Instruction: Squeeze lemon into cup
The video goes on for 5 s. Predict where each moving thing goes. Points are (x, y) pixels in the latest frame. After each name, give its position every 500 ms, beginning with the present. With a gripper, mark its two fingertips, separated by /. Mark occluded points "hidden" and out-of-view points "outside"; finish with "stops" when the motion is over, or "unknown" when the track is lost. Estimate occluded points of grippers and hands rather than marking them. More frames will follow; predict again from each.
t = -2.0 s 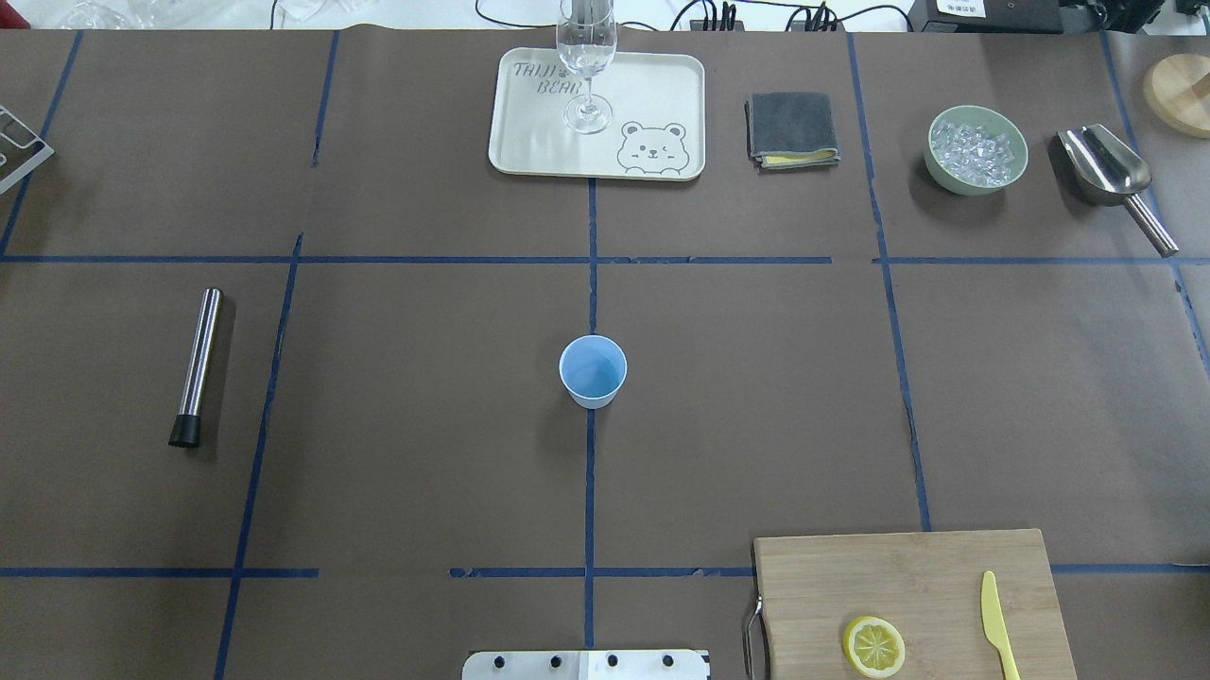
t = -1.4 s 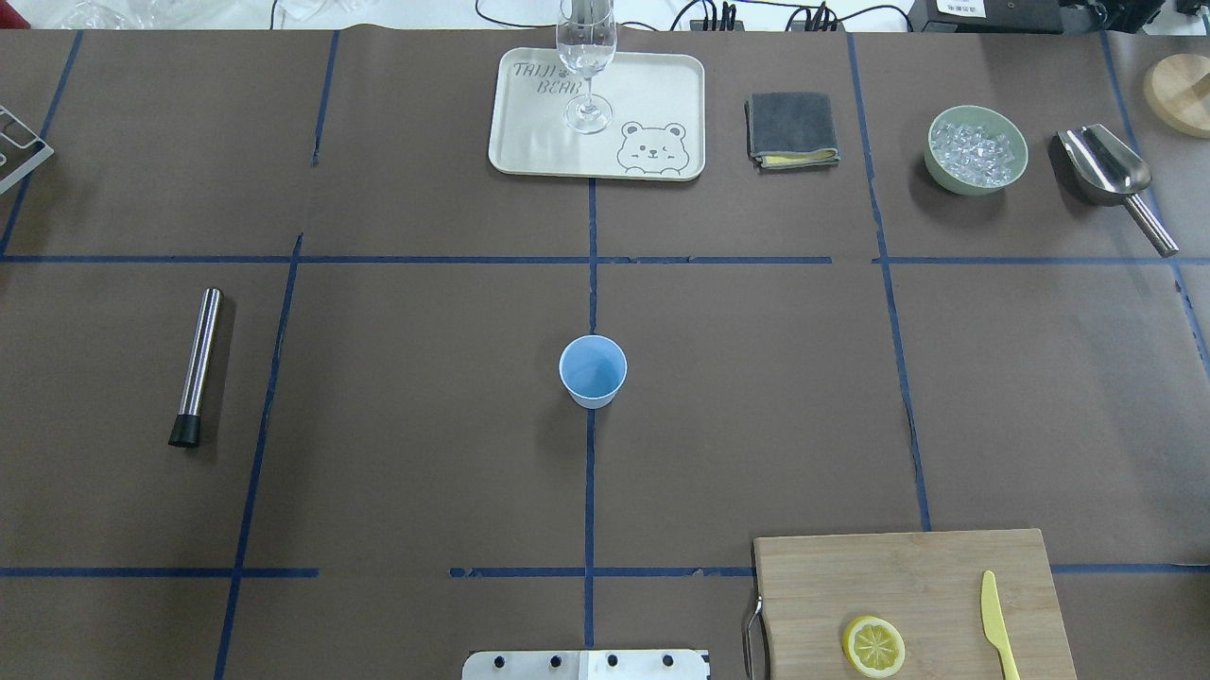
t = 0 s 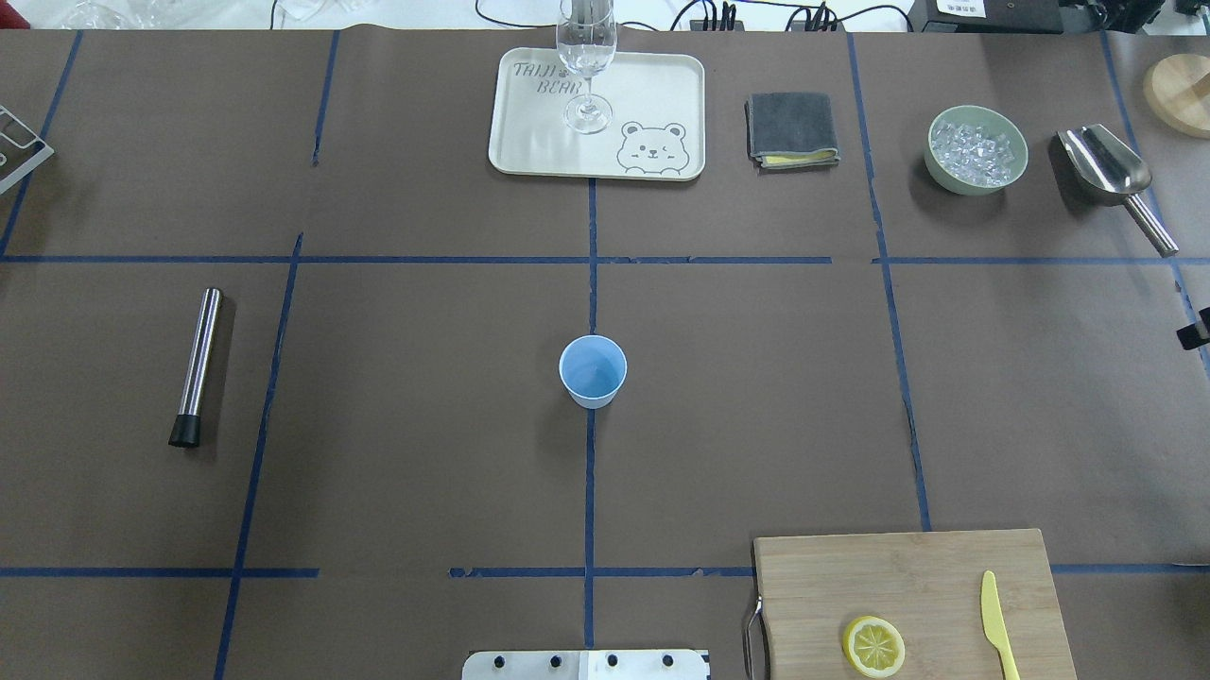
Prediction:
robot's right gripper: (1183, 342)/outside (1002, 423)/(1069, 425) (886, 541)/(960, 551) (858, 619)/(937, 633) (830, 646)/(908, 658) (827, 635)/(904, 648) (844, 630)/(922, 644) (842, 634)/(920, 647) (841, 638)/(919, 651) stops

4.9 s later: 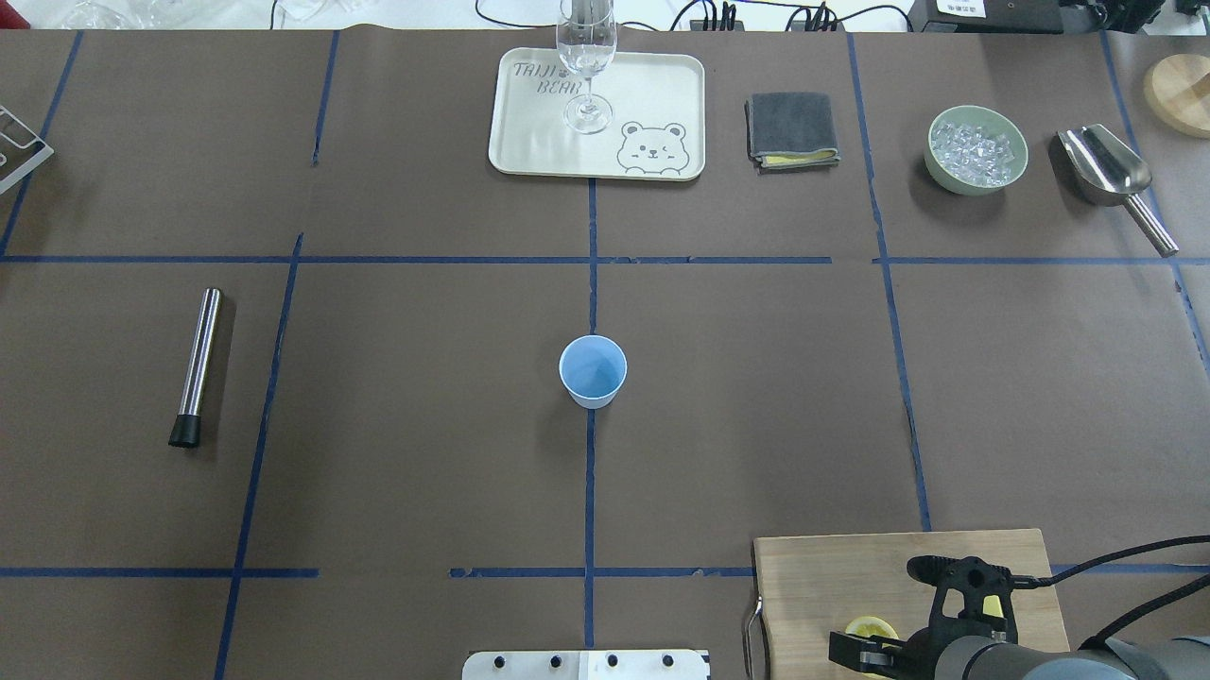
yellow lemon slice: (875, 646) (876, 645) (877, 641) (881, 637) (894, 635) (881, 614) (862, 588) (842, 562) (759, 491) (667, 413) (614, 369)
robot's right gripper: (842, 644)/(916, 655) (849, 642)/(902, 651) (850, 637)/(899, 646) (860, 636)/(899, 643) (872, 635)/(911, 642) (881, 635)/(921, 642) (872, 618)/(912, 627) (835, 562)/(873, 575) (727, 468)/(765, 484) (648, 391)/(686, 409) (593, 341)/(630, 360)

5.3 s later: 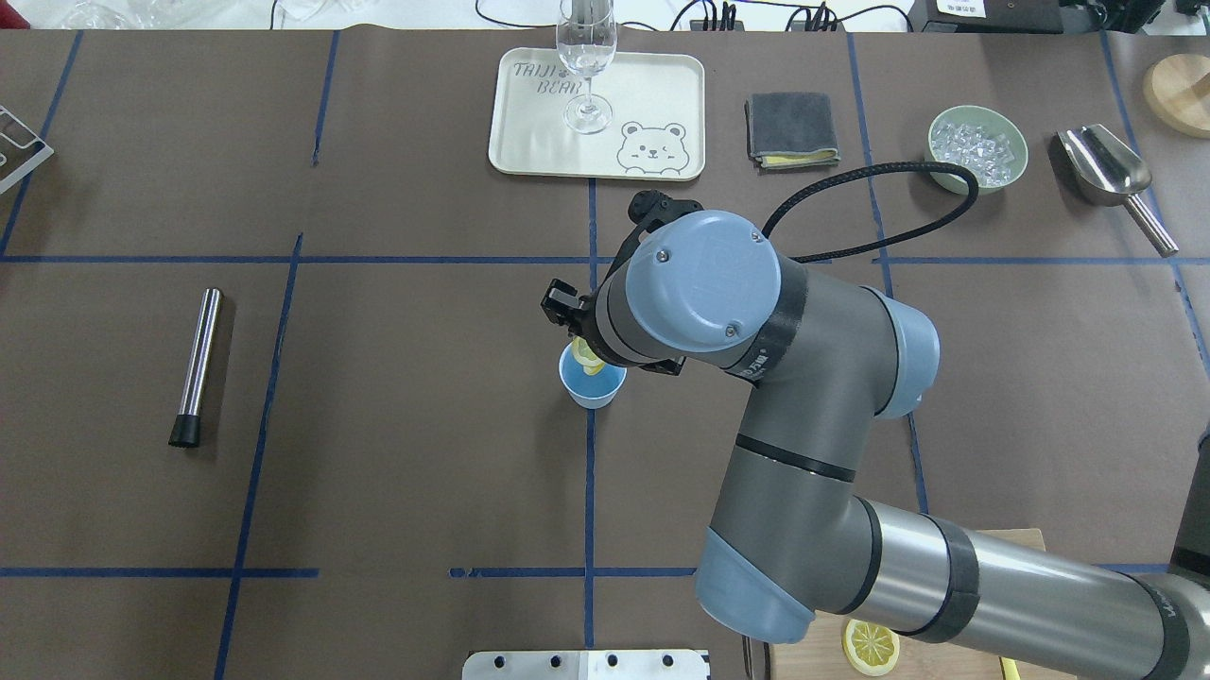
yellow lemon slice: (590, 351) (585, 356) (588, 372) stops
steel muddler with black tip: (197, 368) (197, 368) (197, 368) (197, 368) (197, 368) (197, 368) (197, 368) (197, 368) (202, 364) (214, 351) (303, 324)
robot's left gripper: outside outside outside outside outside (27, 270)/(94, 284) (162, 310)/(223, 309) (175, 328)/(229, 326) (185, 331)/(229, 330) (212, 315)/(233, 314) (277, 267)/(299, 268)
robot's right gripper: (576, 332)/(612, 350) (570, 334)/(604, 352) (569, 350)/(618, 374) (564, 350)/(625, 380) (631, 362)/(704, 394) (773, 355)/(850, 376) (868, 351)/(944, 364) (885, 350)/(960, 364) (887, 350)/(962, 363) stops

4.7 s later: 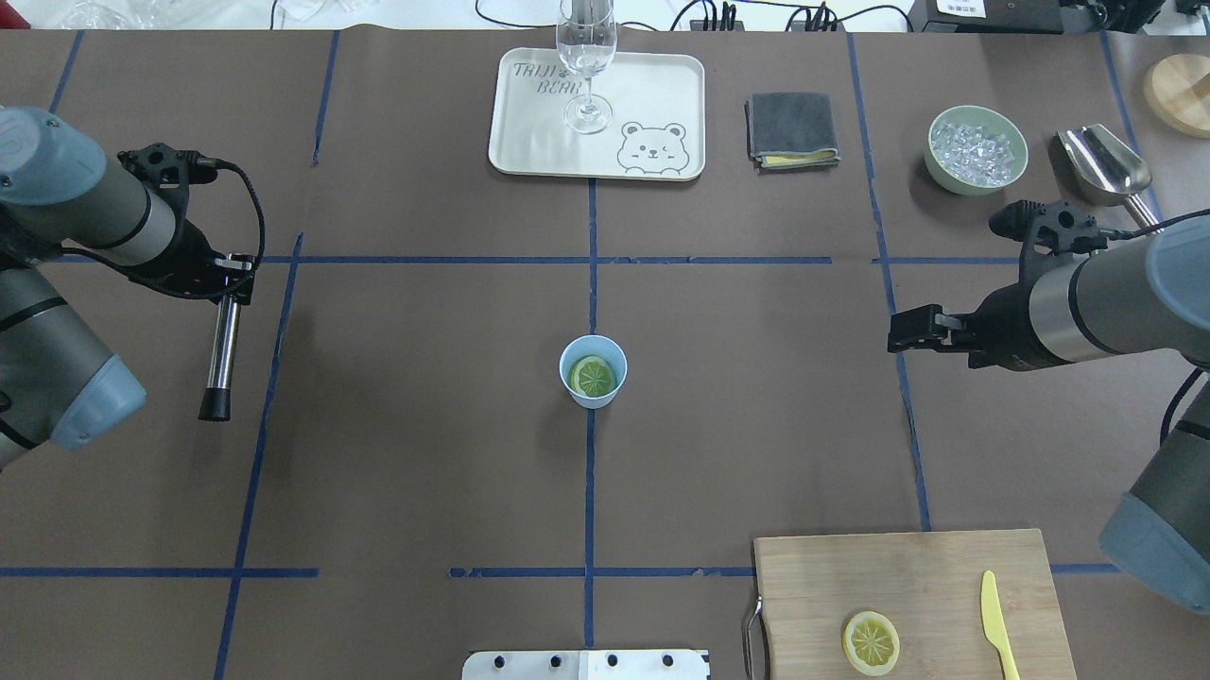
steel muddler with black tip: (225, 338) (377, 311) (492, 279) (529, 270) (560, 278) (578, 297) (585, 318) (587, 333) (584, 330) (574, 316) (565, 303)
robot's left gripper: (229, 296)/(250, 297) (358, 259)/(381, 259) (482, 233)/(505, 232) (528, 210)/(554, 216) (545, 232)/(572, 238) (565, 249)/(591, 254) (570, 282)/(595, 288) (573, 308)/(597, 313) (578, 306)/(602, 312) (591, 276)/(618, 284) (582, 244)/(608, 255)
robot's right gripper: (892, 345)/(966, 359) (904, 345)/(978, 360) (914, 348)/(989, 363) (920, 351)/(995, 367) (951, 347)/(1027, 361) (987, 342)/(1064, 353) stops

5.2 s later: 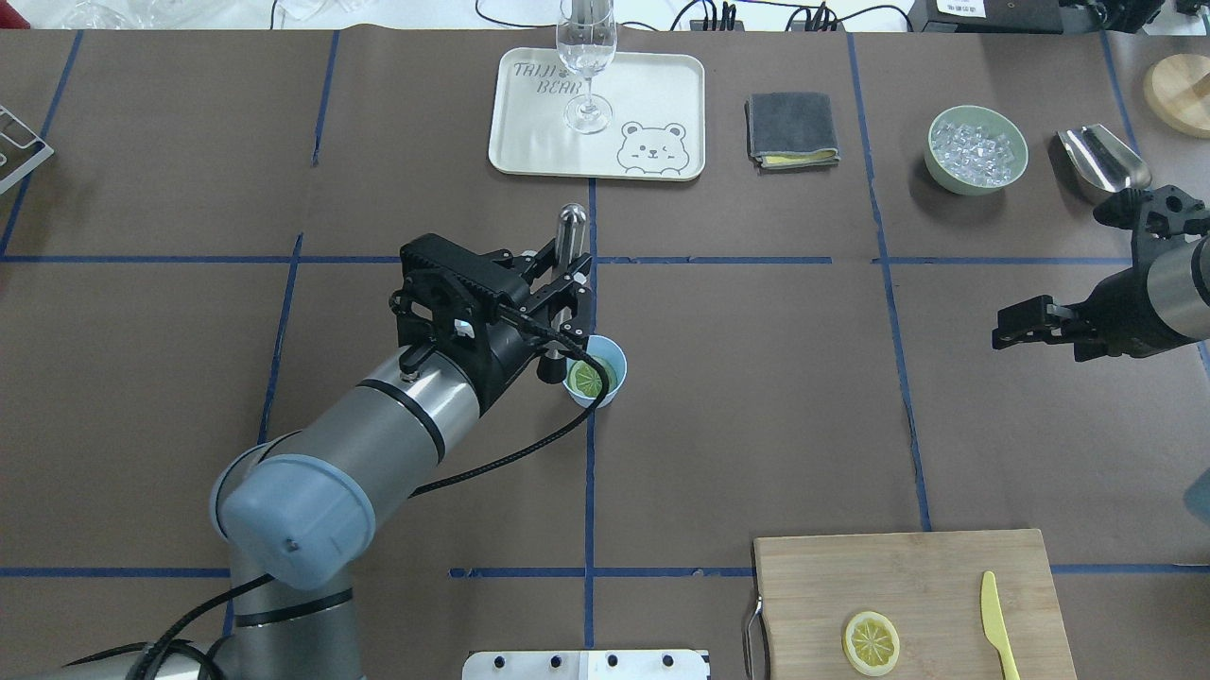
steel muddler with black tip: (562, 298) (407, 290) (280, 328) (198, 387) (138, 372) (121, 366) (123, 370) (127, 371) (133, 372) stops
robot's left gripper: (555, 249)/(579, 261) (406, 243)/(427, 254) (288, 283)/(308, 294) (214, 343)/(233, 350) (148, 331)/(169, 334) (128, 326)/(149, 328) (128, 329)/(149, 330) (133, 330)/(154, 331) (137, 334)/(161, 335) (116, 329)/(174, 334) (25, 281)/(97, 293)
robot's right gripper: (996, 342)/(1073, 353) (998, 341)/(1074, 352) (999, 340)/(1076, 352) (1000, 340)/(1076, 352) (1001, 341)/(1078, 353) (1001, 341)/(1078, 353) (1001, 341)/(1077, 353) (1001, 341)/(1077, 353) (1000, 341)/(1077, 353) (1000, 340)/(1077, 352) (1043, 322)/(1119, 333)

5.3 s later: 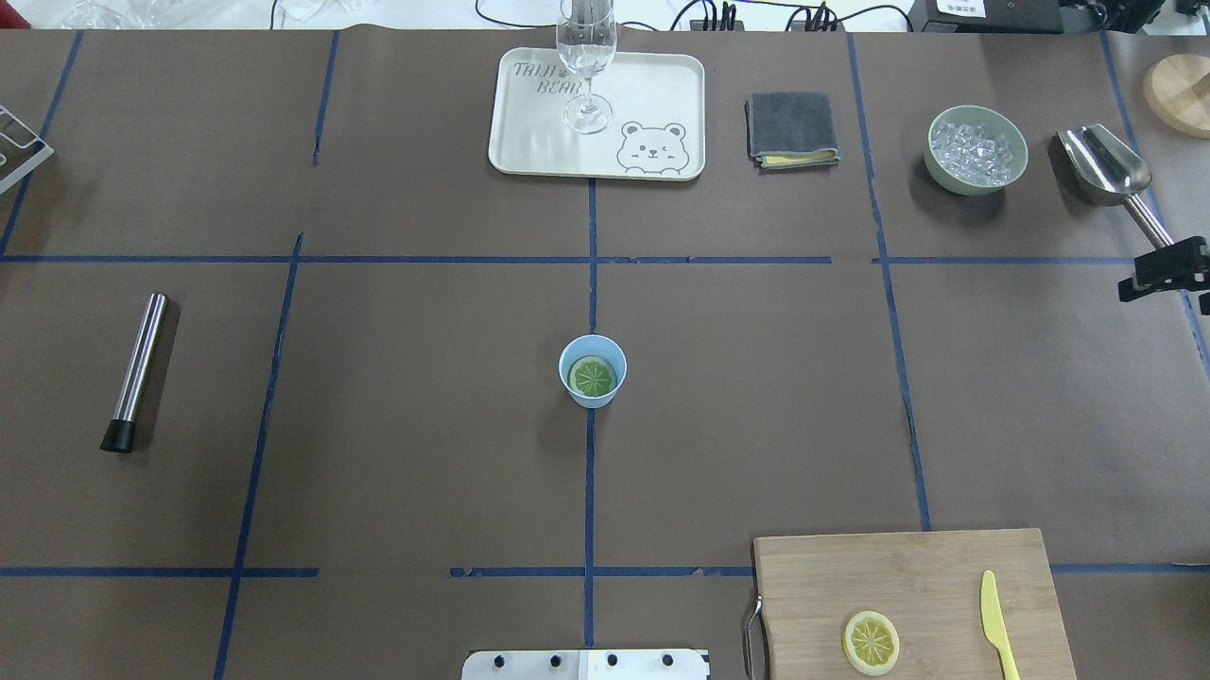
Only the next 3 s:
robot's right gripper: (1134, 294)/(1208, 305) outside outside outside outside outside outside

